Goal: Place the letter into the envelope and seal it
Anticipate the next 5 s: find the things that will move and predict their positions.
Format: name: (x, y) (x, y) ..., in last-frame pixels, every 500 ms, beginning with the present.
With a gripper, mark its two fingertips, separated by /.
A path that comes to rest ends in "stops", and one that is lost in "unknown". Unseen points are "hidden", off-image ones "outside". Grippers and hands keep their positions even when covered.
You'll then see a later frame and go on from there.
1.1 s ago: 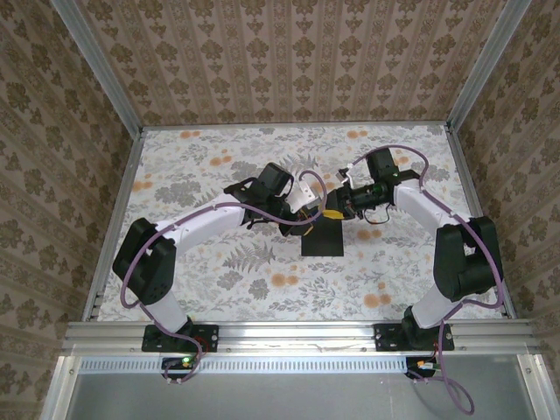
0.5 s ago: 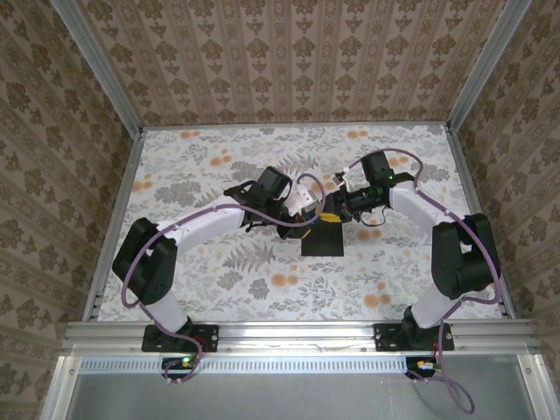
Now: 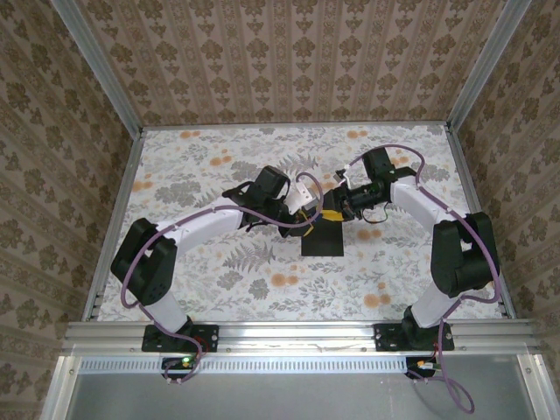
blue and white glue stick: (312, 213) (304, 213) (276, 204) hidden hidden hidden (254, 220) (259, 220) (264, 220) stops
robot's left gripper: (307, 223)/(310, 228) (303, 222)/(306, 227) (273, 210)/(278, 212) (245, 215)/(251, 215) (246, 222)/(252, 222) (243, 223)/(255, 222) (238, 214)/(263, 214) (237, 198)/(265, 198) (238, 191)/(265, 193) (229, 183)/(258, 187) (186, 183)/(216, 184)
robot's right gripper: (317, 210)/(321, 215) (327, 201)/(333, 207) (334, 190)/(347, 202) (339, 190)/(360, 202) (343, 194)/(364, 207) (345, 193)/(365, 206) (347, 192)/(367, 205) (352, 188)/(373, 201) (352, 187)/(373, 200) (354, 186)/(376, 199) (362, 187)/(388, 193)

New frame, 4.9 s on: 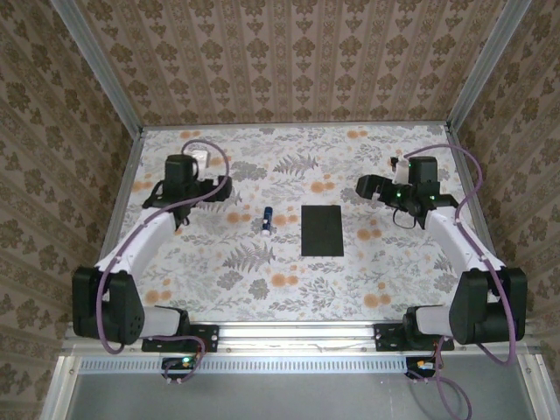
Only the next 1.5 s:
robot's left gripper: (196, 179)/(226, 182) (165, 208)/(197, 206) (166, 203)/(197, 202) (169, 197)/(199, 196)
robot's right gripper: (360, 184)/(385, 192) (374, 188)/(404, 190) stops

